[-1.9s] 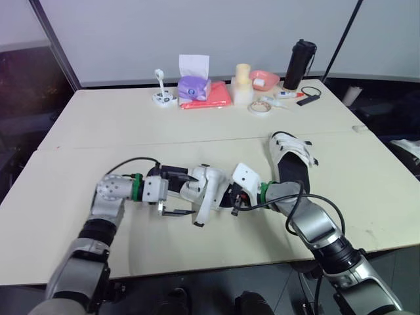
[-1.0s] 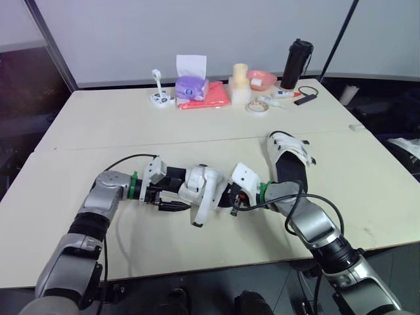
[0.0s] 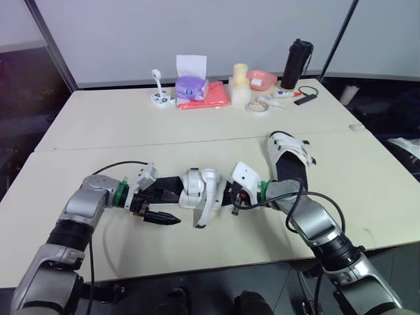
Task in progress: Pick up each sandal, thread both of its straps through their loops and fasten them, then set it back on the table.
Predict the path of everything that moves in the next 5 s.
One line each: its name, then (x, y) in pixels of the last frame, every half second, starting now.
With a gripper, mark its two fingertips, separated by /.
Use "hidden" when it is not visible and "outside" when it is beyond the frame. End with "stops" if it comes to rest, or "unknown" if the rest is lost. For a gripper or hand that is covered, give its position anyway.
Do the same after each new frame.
left gripper: (180, 199)/(181, 221) (191, 203)/(193, 227) (203, 208)/(204, 234) (211, 210)/(215, 233) (214, 212)/(218, 223) (216, 202)/(218, 205) (217, 182)/(218, 184) (218, 179)/(219, 181) (219, 184)/(220, 186) (219, 189)/(220, 191) (215, 194)/(216, 199)

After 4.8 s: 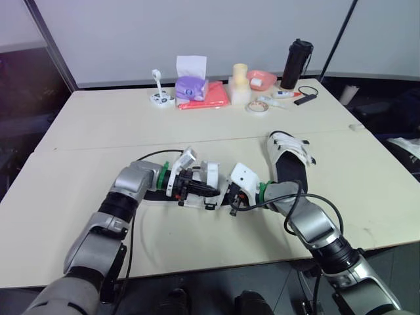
left gripper: (220, 192)/(220, 194) (209, 197)/(208, 206) (197, 202)/(196, 219) (193, 206)/(193, 228) (206, 206)/(212, 227) (211, 210)/(216, 227) (214, 215)/(216, 218) (215, 214)/(216, 217) (222, 196)/(222, 199) (224, 195)/(224, 198) (224, 189)/(224, 191)
right gripper: (219, 198)/(219, 201) (219, 198)/(219, 201) (218, 198)/(218, 201) (218, 198)/(218, 201) (218, 198)/(218, 201) (218, 198)/(218, 202) (218, 198)/(218, 202) (217, 200)/(217, 204) (217, 202)/(217, 206) (218, 206)/(218, 210) (218, 207)/(218, 211)

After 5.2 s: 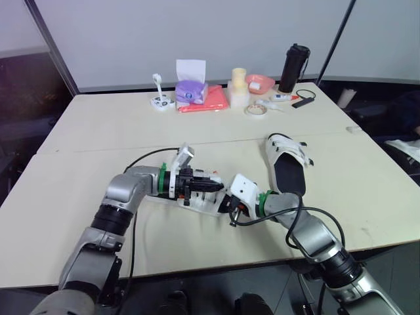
left gripper: (224, 185)/(224, 187) (225, 174)/(227, 178) (226, 163)/(231, 169) (222, 145)/(230, 153) (221, 150)/(228, 159) (224, 159)/(227, 165) (224, 162)/(225, 166) (222, 166)/(223, 170) (220, 170)/(220, 173) (216, 173)/(218, 175) (201, 153)/(206, 165)

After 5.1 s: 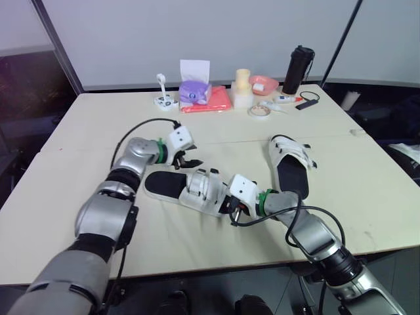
white sandal with black insole: (194, 192) (196, 192) (194, 191) (197, 193) (200, 194) (203, 193) (199, 170) (196, 158) stops
left gripper: (198, 148)/(203, 162) (184, 163)/(182, 180) (194, 162)/(189, 182) (205, 171)/(197, 187) (213, 177)/(205, 189) (218, 180)/(214, 187) (208, 151)/(210, 157) (200, 135)/(206, 140) (197, 133)/(203, 137) (194, 131)/(199, 134) (189, 125)/(206, 130)
right gripper: (219, 207)/(219, 211) (221, 207)/(221, 211) (236, 201)/(236, 204) (241, 192)/(241, 195) (244, 187)/(244, 189) (244, 187)/(244, 190) (241, 189)/(241, 191) (239, 189)/(239, 192) stops

